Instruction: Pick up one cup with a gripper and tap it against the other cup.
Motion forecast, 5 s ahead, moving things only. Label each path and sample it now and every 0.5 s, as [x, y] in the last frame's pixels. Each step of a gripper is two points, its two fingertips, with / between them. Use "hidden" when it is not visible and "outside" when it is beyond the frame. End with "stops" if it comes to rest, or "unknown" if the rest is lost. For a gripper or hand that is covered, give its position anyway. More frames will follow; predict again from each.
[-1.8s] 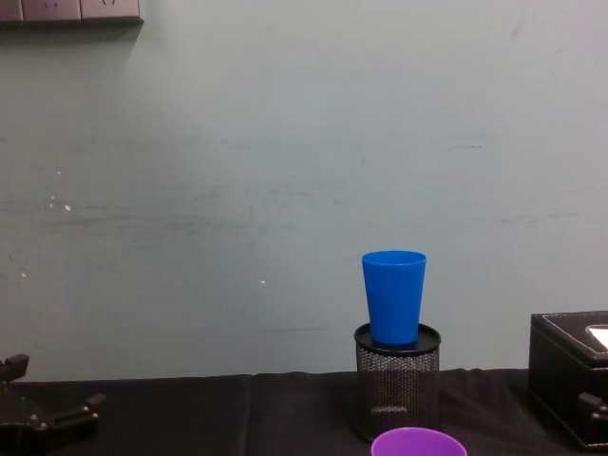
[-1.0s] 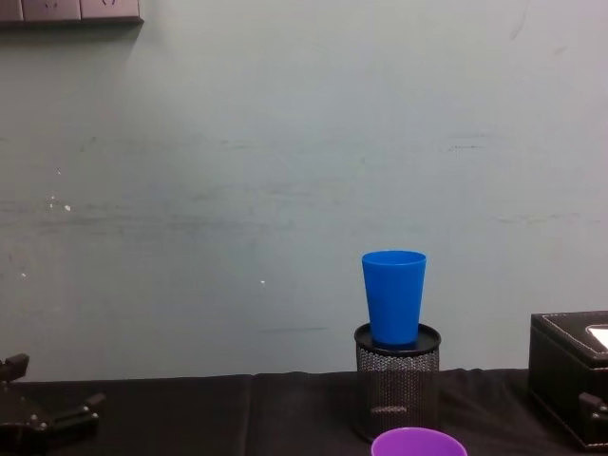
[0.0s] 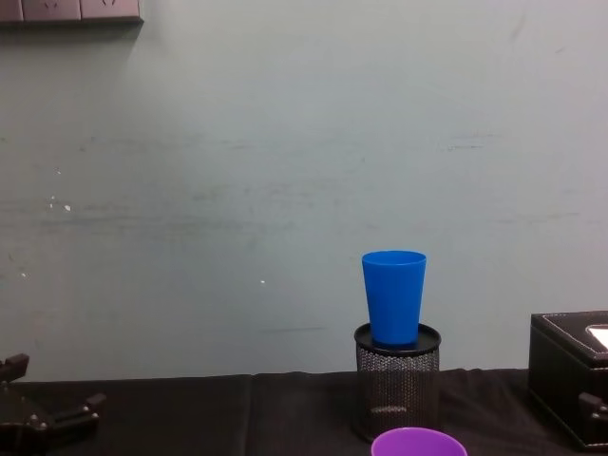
purple plastic cup: [419, 447] [419, 447] [419, 447] [419, 447] [419, 447] [419, 447] [419, 447] [420, 446] [421, 446] [421, 443] [420, 411]
robot's right gripper: [586, 404]/outside [586, 404]/outside [586, 404]/outside [571, 403]/outside outside outside outside/[461, 454] outside/[435, 438] outside/[427, 436] outside/[420, 441] [374, 428]/[415, 390]

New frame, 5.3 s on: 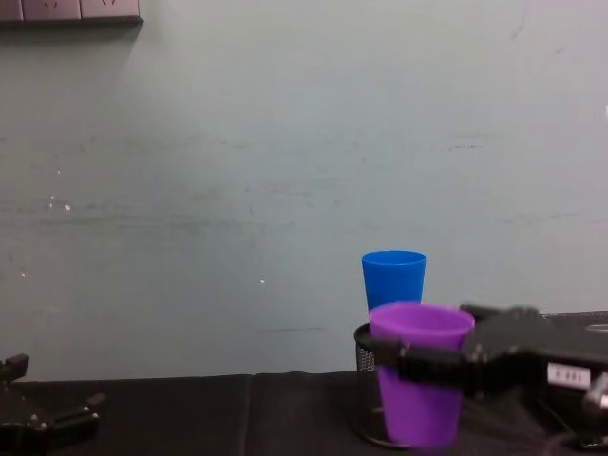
purple plastic cup: [421, 371] [424, 333] [424, 333] [424, 333] [424, 333] [424, 333] [424, 333] [424, 333] [424, 333] [417, 346] [411, 347]
robot's right gripper: [377, 345]/[418, 315] [380, 306]/[421, 281] [379, 306]/[421, 281] [380, 307]/[421, 282] [379, 307]/[421, 282] [379, 307]/[421, 282] [379, 307]/[421, 282] [379, 307]/[421, 282] [379, 307]/[421, 282] [374, 318]/[416, 291] [364, 326]/[406, 302]

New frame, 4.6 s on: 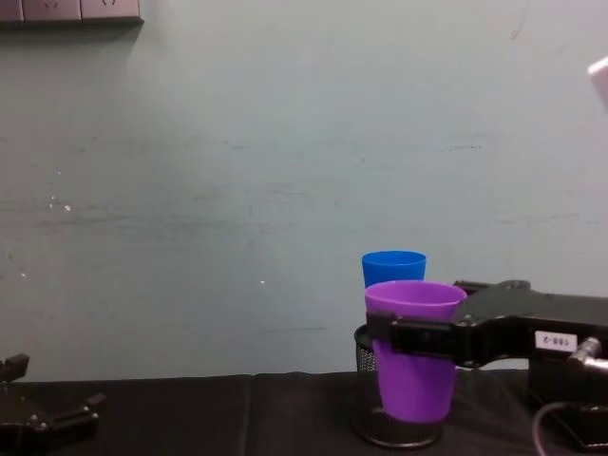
purple plastic cup: [415, 349] [410, 346] [407, 337] [407, 317] [408, 298] [406, 292] stops
blue plastic cup: [394, 295] [394, 295] [394, 294] [395, 292] [391, 286] stops
robot's right gripper: [371, 324]/[413, 297] [364, 324]/[406, 301] [369, 316]/[412, 295] [371, 296]/[413, 277] [371, 276]/[413, 260] [369, 270]/[411, 255] stops

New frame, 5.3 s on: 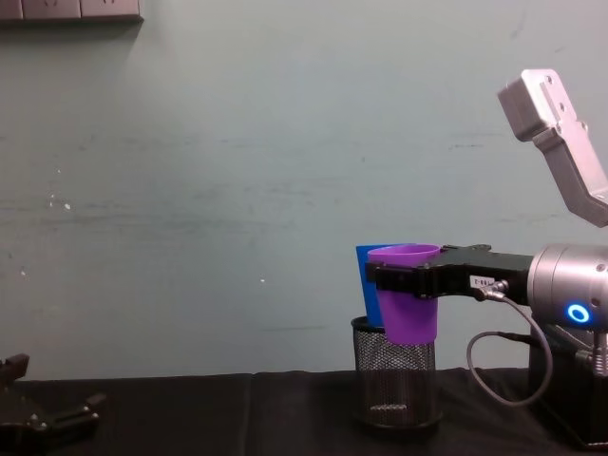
purple plastic cup: [407, 292] [407, 292] [407, 292] [404, 296] [401, 300] [403, 314] [408, 337] [426, 407] [427, 430] [429, 437] [430, 439]
blue plastic cup: [388, 284] [388, 284] [388, 284] [390, 289] [392, 294] stops
robot's right gripper: [370, 271]/[412, 256] [370, 271]/[412, 256] [370, 271]/[412, 256] [363, 274]/[405, 259] [360, 278]/[402, 262] [361, 282]/[405, 266] [362, 307]/[406, 286] [380, 390]/[425, 359] [385, 445]/[430, 409] outside/[431, 424] outside/[432, 435]

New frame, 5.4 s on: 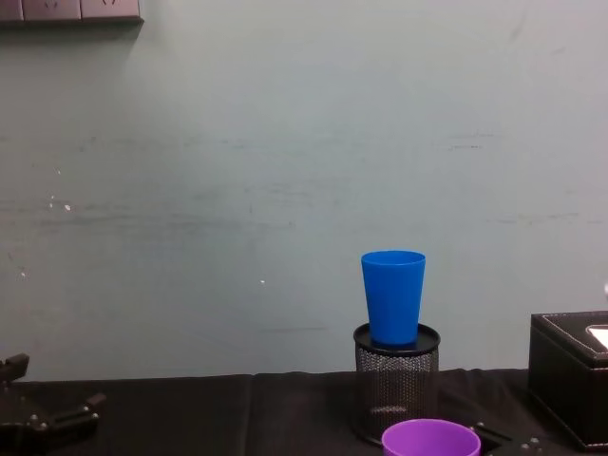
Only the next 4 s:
robot's right gripper: outside/[433, 433] outside/[441, 428] [379, 400]/[443, 357] [452, 353]/[520, 324] [487, 384]/[558, 360] stops

